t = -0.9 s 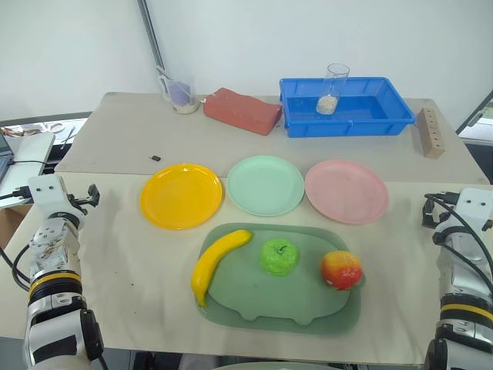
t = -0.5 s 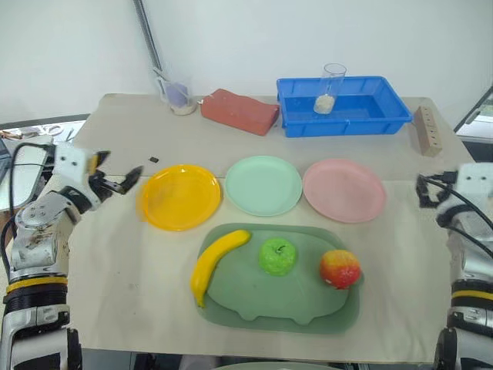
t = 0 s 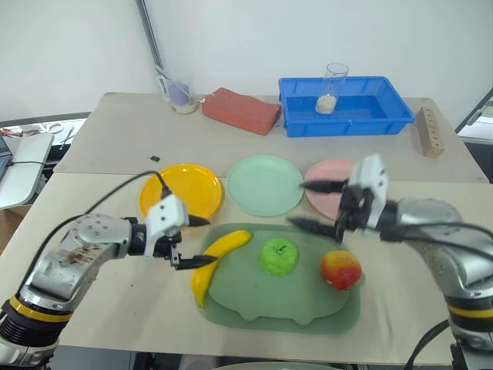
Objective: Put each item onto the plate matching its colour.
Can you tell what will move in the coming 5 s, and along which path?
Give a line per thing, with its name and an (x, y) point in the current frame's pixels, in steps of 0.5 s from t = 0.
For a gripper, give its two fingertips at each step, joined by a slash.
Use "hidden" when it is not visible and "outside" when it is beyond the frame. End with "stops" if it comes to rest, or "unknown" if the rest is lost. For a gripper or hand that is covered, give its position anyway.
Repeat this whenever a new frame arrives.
yellow banana: (213, 259) (210, 255) (203, 212) (173, 191) (178, 196) stops
green apple: (279, 257) (279, 257) (279, 257) (279, 257) (279, 257) (278, 255) (273, 223) (269, 182) (257, 181) (245, 180) (243, 180)
left gripper: (210, 223)/(218, 258) (218, 240)/(221, 261) (203, 199)/(213, 211) (165, 178)/(184, 191) (211, 206)/(213, 243) (230, 223)/(224, 271) (227, 198)/(230, 241) (224, 175)/(235, 210) (238, 202)/(239, 243) (252, 228)/(243, 276) (255, 237)/(244, 287)
right gripper: (300, 185)/(287, 220) (279, 215)/(273, 256) (276, 200)/(268, 241) (264, 176)/(252, 215) (276, 212)/(269, 249) (282, 233)/(277, 267) (279, 209)/(270, 237) (292, 184)/(281, 209) (314, 217)/(308, 248) (336, 249)/(335, 288) (339, 255)/(338, 290)

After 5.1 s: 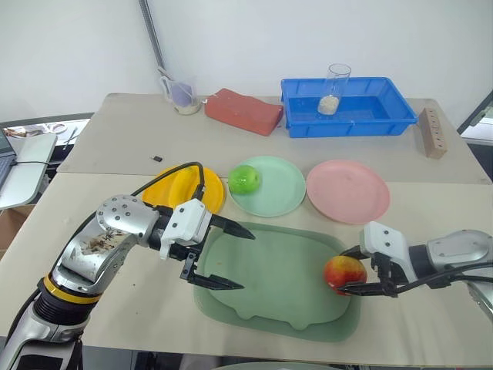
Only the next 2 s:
red-yellow apple: (345, 275) (354, 183) (352, 181) (345, 183) (344, 182)
left gripper: (255, 238)/(244, 288) (255, 176)/(263, 217) (248, 159)/(261, 191) (156, 150)/(183, 168) (51, 156)/(92, 160)
right gripper: (339, 255)/(337, 289) (362, 169)/(340, 190) (373, 161)/(348, 175) (416, 161)/(387, 170) (462, 177)/(429, 179)

